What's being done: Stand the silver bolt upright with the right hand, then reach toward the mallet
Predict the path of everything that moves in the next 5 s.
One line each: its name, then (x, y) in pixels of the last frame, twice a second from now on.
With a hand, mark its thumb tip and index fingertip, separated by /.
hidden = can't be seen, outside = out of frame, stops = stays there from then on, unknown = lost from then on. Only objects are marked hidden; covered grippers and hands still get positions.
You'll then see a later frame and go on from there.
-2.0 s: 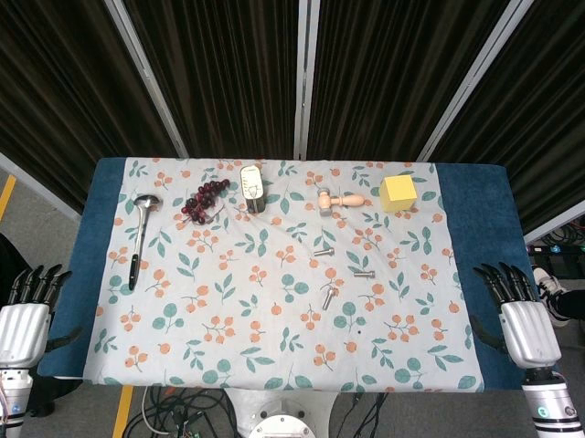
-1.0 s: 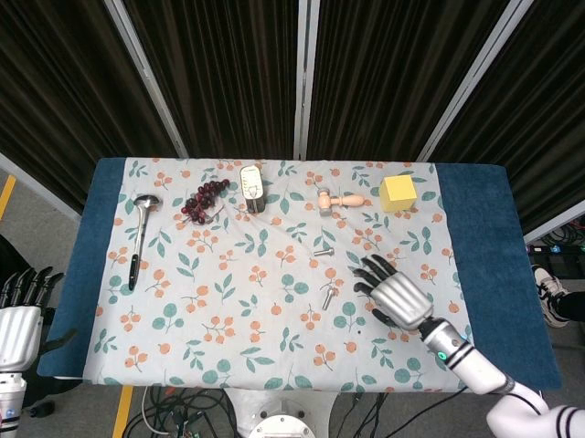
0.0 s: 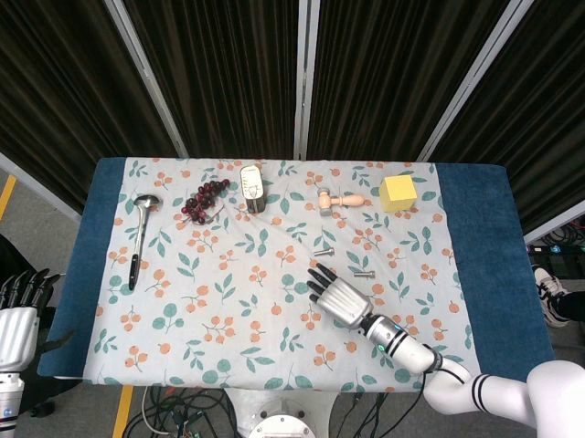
right robot hand: (324, 310)/(310, 297) (324, 309)/(312, 297) (321, 307)/(311, 298) (320, 303)/(314, 298) (320, 302)/(311, 297) (332, 293)/(320, 281) (356, 280)/(347, 266) (357, 279)/(351, 268) (357, 279)/(352, 272) (355, 280)/(352, 276) (354, 282)/(351, 277)

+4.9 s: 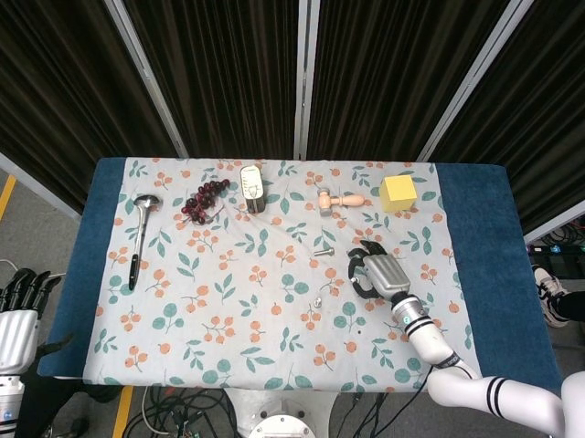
left robot hand: (74, 334)/(61, 277) (74, 333)/(61, 277) (75, 332)/(60, 277) (73, 332)/(60, 277) (68, 334)/(53, 279) stops
right robot hand: (354, 282)/(351, 277) (356, 283)/(353, 277) (358, 281)/(352, 272) (353, 264)/(345, 254) (330, 256)/(323, 244) (321, 257)/(312, 245) (318, 257)/(310, 247) (318, 257)/(311, 248) (312, 260)/(308, 255) (318, 258)/(314, 253) (317, 259)/(314, 254)

